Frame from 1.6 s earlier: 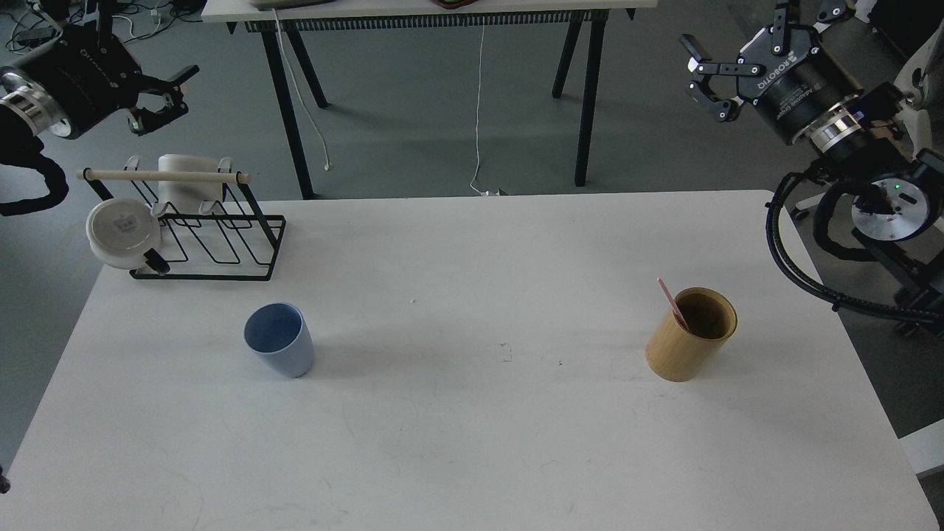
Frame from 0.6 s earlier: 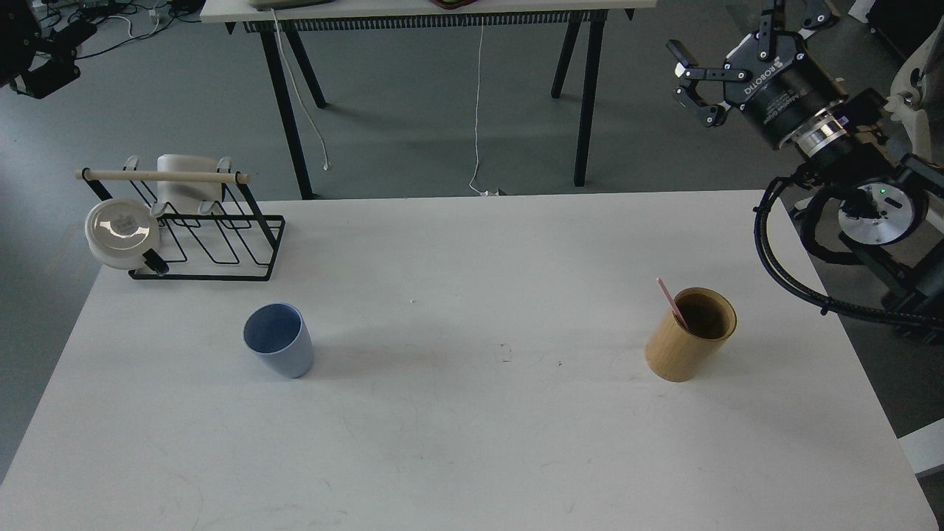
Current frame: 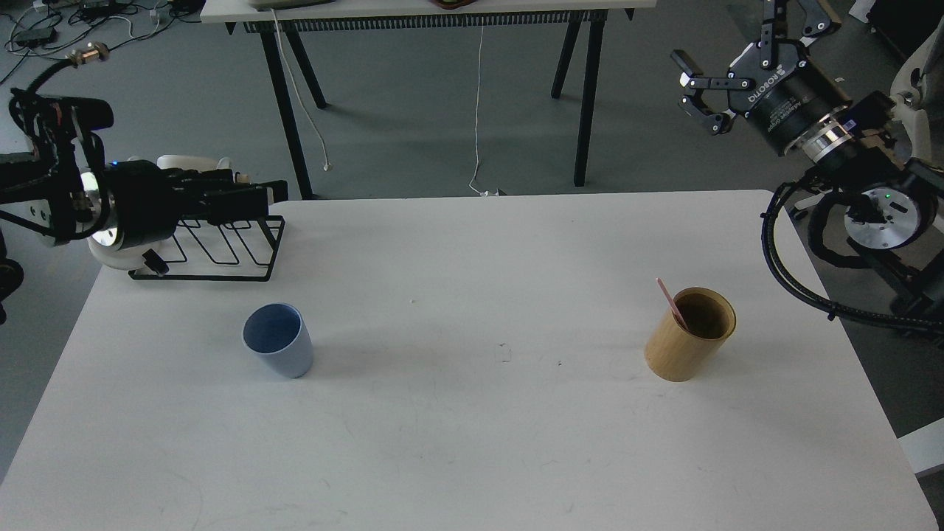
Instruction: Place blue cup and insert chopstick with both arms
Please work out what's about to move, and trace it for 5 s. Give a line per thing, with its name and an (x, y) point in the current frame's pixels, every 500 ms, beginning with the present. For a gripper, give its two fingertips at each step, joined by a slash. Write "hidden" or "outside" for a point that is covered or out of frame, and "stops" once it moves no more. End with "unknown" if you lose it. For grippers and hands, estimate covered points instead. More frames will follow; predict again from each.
blue cup: (279, 339) (279, 339) (279, 339) (279, 339) (279, 339) (280, 340) (284, 339) (301, 329) (378, 317) (460, 312) (473, 328)
robot's left gripper: (278, 180)/(226, 171) (277, 300)/(229, 278) (268, 316)/(224, 296) (270, 316)/(234, 303) (274, 338)/(244, 323) (282, 330)/(255, 317) (268, 322)/(260, 319) (264, 305)/(263, 304) (355, 296)/(355, 295) (456, 270)/(454, 268) (457, 300)/(453, 296)
robot's right gripper: outside/(678, 46) outside/(680, 52) outside/(682, 56) outside/(682, 62) outside/(686, 62) outside/(686, 69) outside/(691, 70) (753, 1)/(691, 71) outside/(710, 60) outside/(820, 7) outside/(819, 13)

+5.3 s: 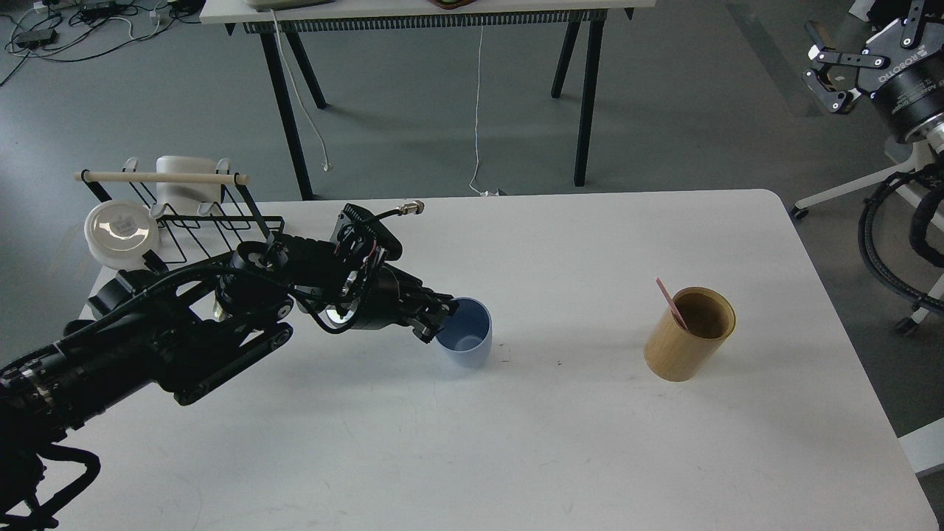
robot's left gripper: (452, 305)/(448, 301) (456, 308)/(448, 299) (470, 296)/(437, 262) (481, 95)/(459, 122) outside/(347, 25) outside/(345, 43) outside/(354, 57) (334, 15)/(374, 80) (345, 31)/(382, 94) (355, 43)/(390, 105) (355, 48)/(389, 108)
robot's right gripper: outside/(816, 15) outside/(814, 24) outside/(810, 24) outside outside/(803, 25) (837, 11)/(756, 85) (799, 74)/(807, 124) (750, 210)/(794, 197) (721, 308)/(760, 267) (690, 308)/(727, 269) (651, 317)/(685, 280)

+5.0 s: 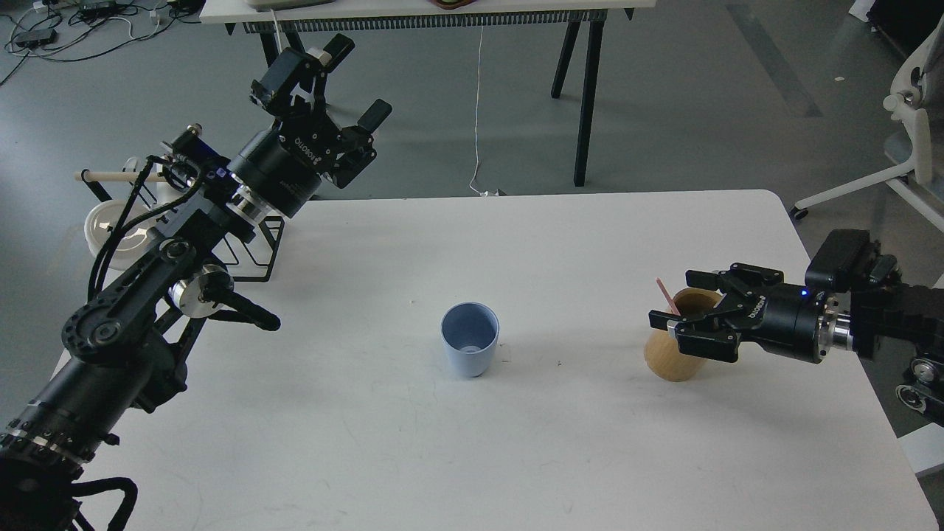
pink chopstick: (683, 322) (683, 322) (681, 320) (679, 313) (684, 278) (681, 212) (591, 218) (499, 237) (467, 255) (458, 279) (481, 296)
robot's left gripper: (355, 48)/(389, 108) (353, 54)/(386, 114) (355, 59)/(387, 118) (363, 63)/(394, 122) (363, 63)/(394, 122) (365, 66)/(396, 125) (358, 55)/(392, 114) (327, 33)/(371, 92) (315, 44)/(358, 102) stops
robot's right gripper: (651, 317)/(685, 280) (645, 304)/(666, 281) (650, 295)/(655, 290) (657, 280)/(657, 279) (670, 241)/(670, 241) (672, 168)/(672, 168) (627, 141)/(627, 141) (487, 191)/(487, 191) (452, 211)/(452, 210) (434, 233)/(440, 225) (434, 241)/(451, 216)

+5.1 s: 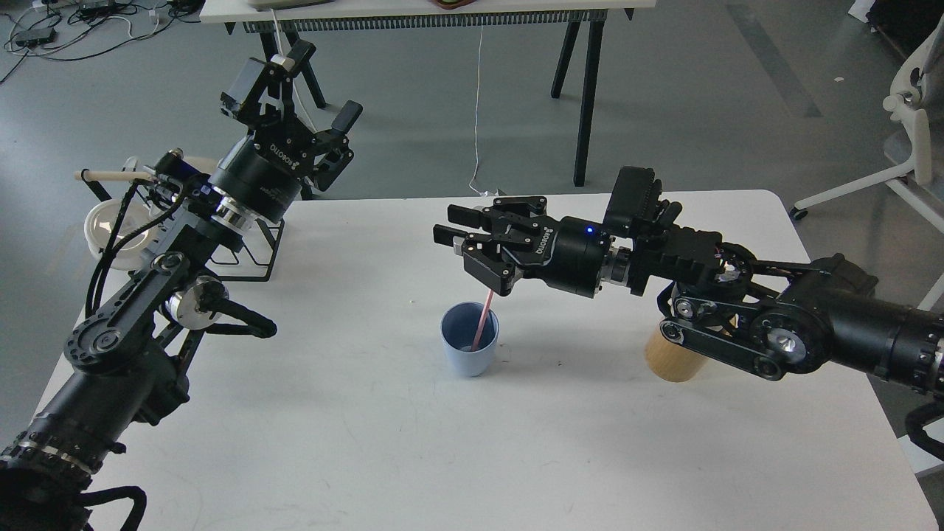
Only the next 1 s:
robot's right gripper: (433, 242)/(456, 209) (505, 57)/(539, 61) outside/(647, 41)

